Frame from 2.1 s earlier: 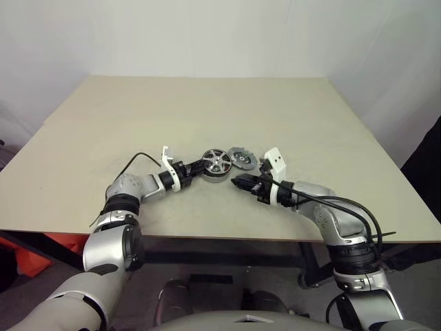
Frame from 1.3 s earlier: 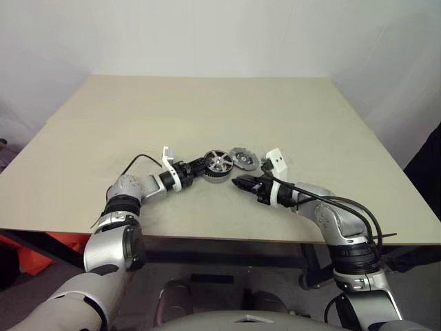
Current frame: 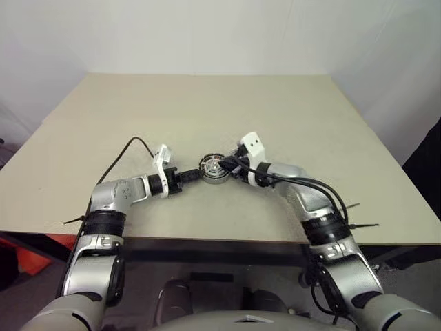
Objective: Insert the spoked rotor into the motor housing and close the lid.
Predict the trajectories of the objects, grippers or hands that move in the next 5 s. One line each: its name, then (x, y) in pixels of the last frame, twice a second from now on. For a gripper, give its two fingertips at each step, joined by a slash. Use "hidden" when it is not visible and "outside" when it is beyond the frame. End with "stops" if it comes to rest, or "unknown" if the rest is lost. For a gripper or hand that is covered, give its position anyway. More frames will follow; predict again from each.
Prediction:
round grey lid: (243, 159) hidden (242, 161) (243, 161) (242, 162) (240, 161) (236, 157) (233, 153) (222, 155) (210, 157) (205, 158)
left gripper: (205, 172)/(203, 175) (205, 175)/(199, 172) (204, 176)/(198, 171) (204, 178)/(197, 172) (201, 179)/(194, 172) (197, 177)/(190, 170) (195, 178)/(188, 170) (194, 179)/(187, 172) stops
right gripper: (218, 163)/(223, 160) (211, 158)/(216, 155) (221, 153)/(226, 151) (238, 167)/(242, 168) (240, 160)/(245, 169) (244, 155)/(253, 172) (233, 144)/(241, 163) (222, 134)/(227, 151) (211, 144)/(217, 155) (201, 153)/(207, 160) (193, 160)/(197, 165)

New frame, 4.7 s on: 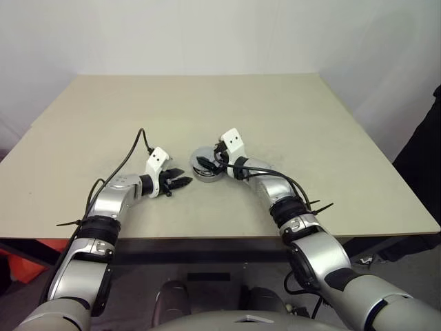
round grey lid: (206, 158) (205, 159) (208, 162) (211, 163) stops
left gripper: (193, 179)/(185, 172) (191, 180)/(183, 172) (192, 180)/(183, 173) (192, 180)/(183, 173) (191, 180)/(182, 172) (191, 180)/(182, 172) (191, 180)/(183, 172) (196, 163)/(190, 162) (202, 155)/(198, 159) (204, 160)/(201, 163) (204, 160)/(200, 163)
right gripper: (196, 157)/(203, 161) (193, 161)/(194, 167) (199, 164)/(207, 160) (203, 166)/(218, 154) (201, 164)/(216, 152) (202, 164)/(217, 152) (203, 165)/(218, 152) (203, 165)/(218, 152) (203, 165)/(218, 152) (210, 153)/(227, 142) (226, 144)/(244, 145)

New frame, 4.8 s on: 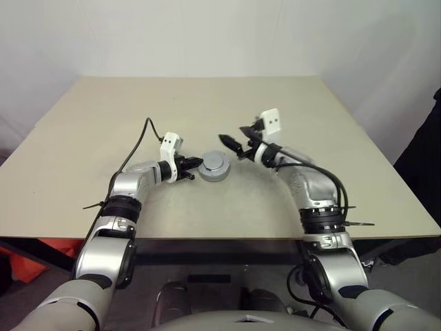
round grey motor housing: (214, 167) (213, 168) (212, 167) (210, 165) (207, 155) (203, 138) (199, 121) (197, 123) (194, 130) (192, 134) (190, 135)
round grey lid: (214, 163) (213, 163) (212, 162) (211, 160) (208, 150) (204, 133) (199, 116) (197, 119) (194, 126) (193, 130) (190, 130)
left gripper: (204, 160)/(201, 163) (203, 159)/(200, 163) (202, 159)/(198, 163) (199, 159)/(196, 163) (195, 152)/(193, 160) (189, 141)/(190, 153) (183, 129)/(187, 147) (183, 124)/(187, 146) (185, 121)/(188, 146) (188, 120)/(187, 142) (186, 123)/(184, 142)
right gripper: (218, 134)/(239, 128) (236, 159)/(250, 170) (208, 159)/(222, 173) (208, 158)/(221, 172) (206, 147)/(218, 162) (204, 130)/(214, 147) (201, 112)/(210, 131) (199, 115)/(207, 134) (196, 122)/(204, 139) stops

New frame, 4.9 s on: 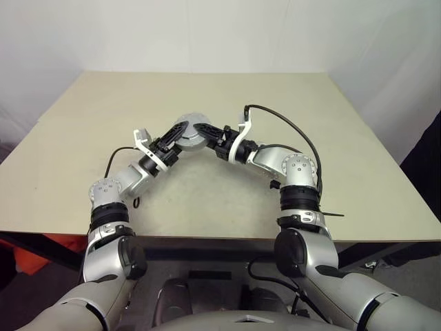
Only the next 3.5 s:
round grey motor housing: (192, 134) (180, 139) (148, 147) (125, 152) (125, 152) (121, 154) stops
round grey lid: (192, 129) (180, 135) (148, 143) (125, 148) (125, 148) (120, 150) stops
left gripper: (188, 121)/(186, 141) (176, 128)/(174, 146) (144, 136)/(145, 153) (118, 135)/(120, 153) (110, 119)/(108, 139) (209, 168)/(194, 154) (211, 177)/(198, 161) (213, 177)/(201, 161)
right gripper: (192, 125)/(203, 143) (204, 122)/(215, 141) (213, 121)/(225, 140) (211, 125)/(224, 142) (210, 131)/(223, 143) (246, 168)/(260, 152) (251, 163)/(266, 149) (254, 162)/(270, 148)

